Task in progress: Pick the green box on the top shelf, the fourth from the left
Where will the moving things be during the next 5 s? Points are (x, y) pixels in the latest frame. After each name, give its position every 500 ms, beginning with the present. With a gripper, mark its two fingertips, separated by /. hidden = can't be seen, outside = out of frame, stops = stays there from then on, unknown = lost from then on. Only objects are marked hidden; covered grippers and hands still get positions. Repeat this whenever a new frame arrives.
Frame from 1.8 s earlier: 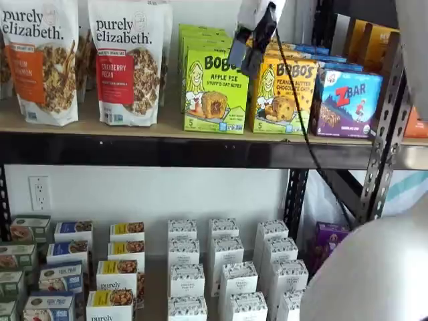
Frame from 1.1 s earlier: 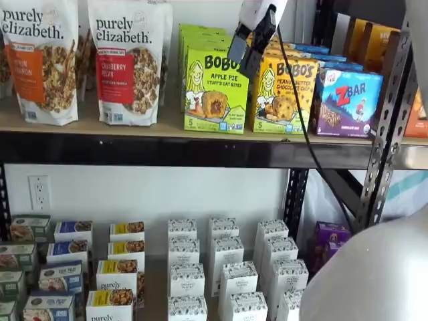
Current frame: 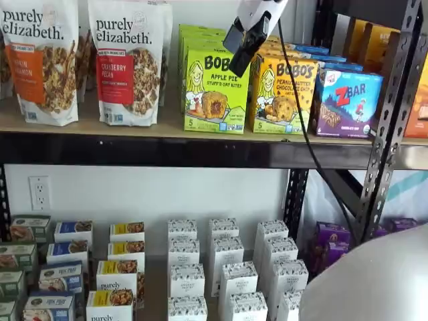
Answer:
black two-finger gripper: (235, 74)/(229, 49) (230, 67)/(226, 41) (227, 63)/(226, 36) (225, 61)/(225, 34) (225, 58)/(224, 34) (226, 57)/(223, 35) (226, 57)/(222, 35) (224, 59)/(221, 36) (223, 62)/(220, 40) (222, 65)/(218, 44) (221, 68)/(216, 47)

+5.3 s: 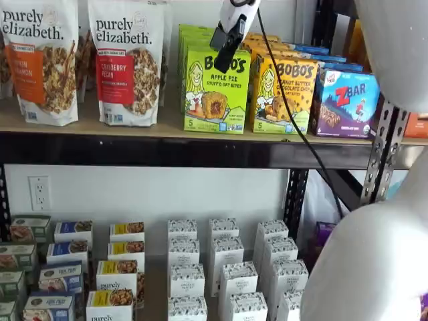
black two-finger gripper: (220, 70)/(215, 48) (218, 73)/(213, 49) (216, 66)/(212, 44) (214, 68)/(211, 45) (215, 72)/(211, 49) (219, 75)/(215, 49) (221, 77)/(217, 51) (221, 78)/(217, 52) (223, 80)/(218, 54) (222, 82)/(218, 56) (221, 81)/(219, 59)

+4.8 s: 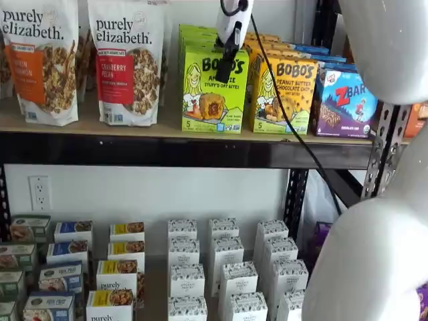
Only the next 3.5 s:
green Bobo's apple pie box: (214, 90) (215, 90) (215, 91) (214, 90) (214, 88) (214, 86) (219, 83) (227, 82)
black two-finger gripper: (221, 82)/(219, 58) (221, 81)/(219, 60) (221, 81)/(220, 64) (221, 80)/(220, 65) (220, 79)/(219, 65) (220, 77)/(219, 65) (224, 74)/(223, 63) (232, 72)/(230, 62)

